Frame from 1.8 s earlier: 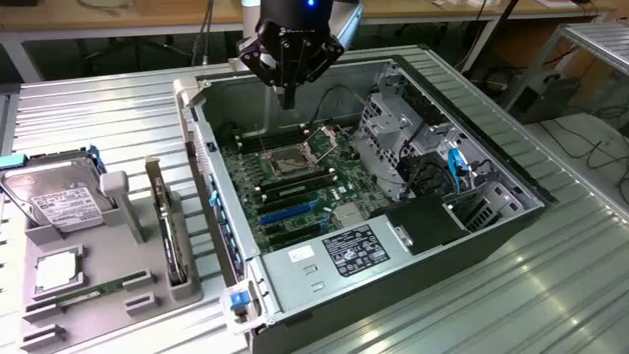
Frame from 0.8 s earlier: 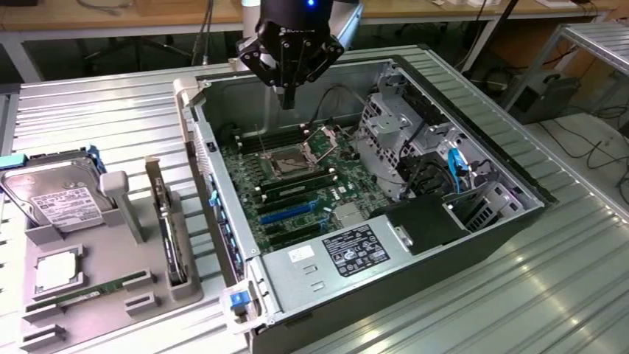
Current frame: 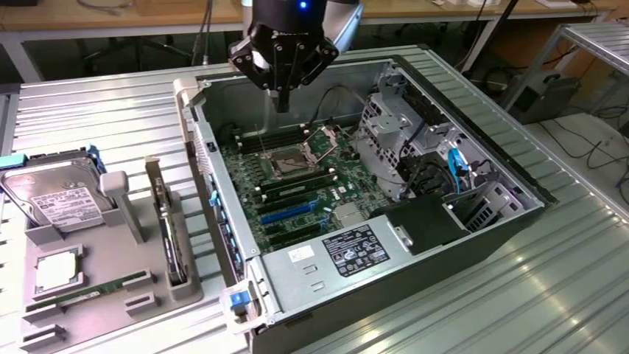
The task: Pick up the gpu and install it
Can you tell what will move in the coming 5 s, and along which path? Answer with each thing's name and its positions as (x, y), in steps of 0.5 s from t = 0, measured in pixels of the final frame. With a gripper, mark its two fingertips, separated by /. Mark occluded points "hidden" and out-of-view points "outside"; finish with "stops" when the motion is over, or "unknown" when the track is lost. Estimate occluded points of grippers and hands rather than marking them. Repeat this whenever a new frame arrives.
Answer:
gripper: (278, 109)/(278, 109) (264, 119)/(263, 119) (254, 125)/(253, 125) (242, 133)/(242, 133) (228, 140)/(228, 140) (211, 147)/(211, 147) (186, 159)/(185, 159) (162, 171)/(161, 171) (153, 176)/(152, 177) stops

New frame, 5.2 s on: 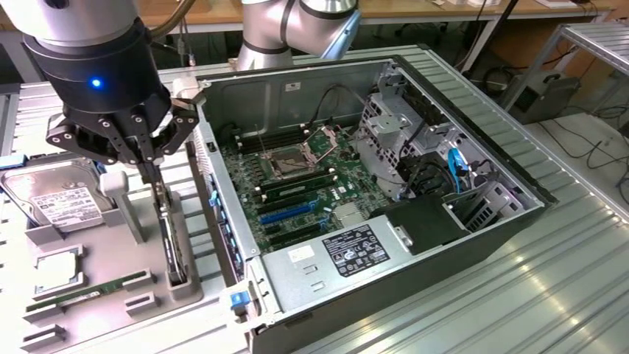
gripper: (153, 176)/(152, 177) (164, 174)/(141, 179) (159, 181)/(134, 186) (161, 190)/(136, 195) (163, 197)/(139, 201) (165, 203)/(141, 208) (167, 209)/(144, 214) (169, 213)/(146, 218) (172, 217)/(149, 221) (174, 220)/(152, 225) (176, 224)/(154, 228)

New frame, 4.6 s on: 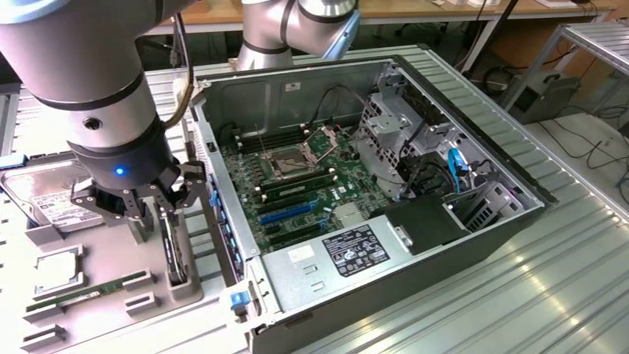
gripper: (175, 221)/(153, 225) (176, 224)/(155, 229) (178, 228)/(156, 232) (179, 231)/(158, 235) (179, 234)/(159, 238) (176, 235)/(162, 237) (176, 234)/(162, 238) (175, 234)/(163, 238) stops

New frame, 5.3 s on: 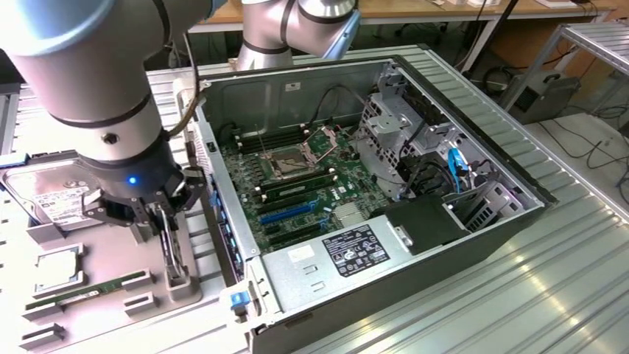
graphics card: (164, 223) (159, 211) (154, 199) (148, 184) (146, 168) (155, 148) (173, 130) (196, 117) (220, 113) (242, 114) (263, 115)
gripper: (173, 225)/(160, 228) (168, 211)/(154, 215) (164, 200)/(149, 203) (159, 185)/(143, 189) (156, 171)/(139, 175) (163, 153)/(146, 157) (186, 131)/(169, 135) (206, 113)/(188, 116) (230, 108)/(213, 111) (251, 110)/(235, 112) (271, 113)/(256, 115)

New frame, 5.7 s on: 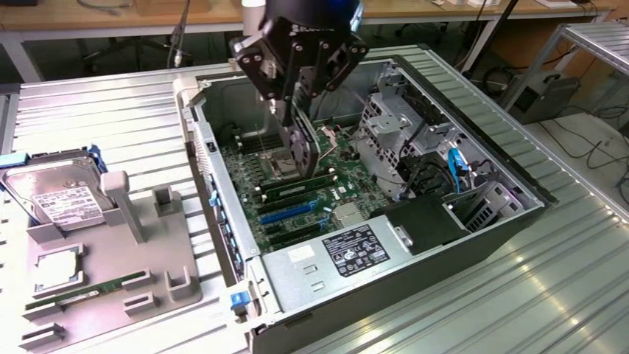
graphics card: (293, 118) (301, 122) (310, 127) (318, 131) stops
gripper: (300, 117)/(286, 120) (317, 120)/(305, 122) (333, 122)/(321, 124) (334, 126)/(322, 128) (333, 127)/(322, 128) (333, 127)/(322, 128) (333, 127)/(322, 129) (333, 127)/(322, 130) stops

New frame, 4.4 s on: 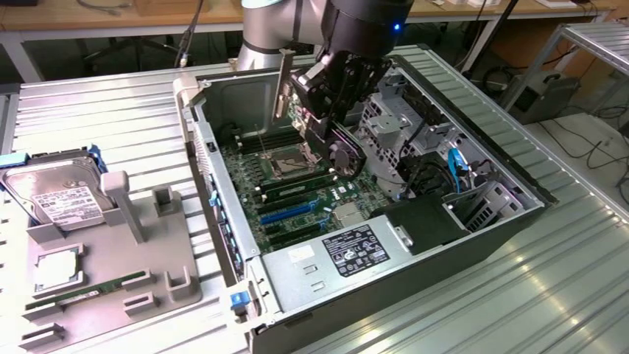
graphics card: (317, 131) (316, 131) (315, 132) (314, 132) (313, 133) (312, 134) (311, 135) (311, 137) (311, 139) (310, 143) (310, 148)
gripper: (331, 128)/(322, 132) (330, 129)/(322, 134) (330, 129)/(322, 135) (329, 130)/(323, 137) (328, 132)/(323, 139) (326, 130)/(322, 138) (326, 130)/(324, 138) (326, 131)/(325, 140) (325, 133)/(326, 142) (324, 136)/(326, 145) (323, 139)/(326, 148)

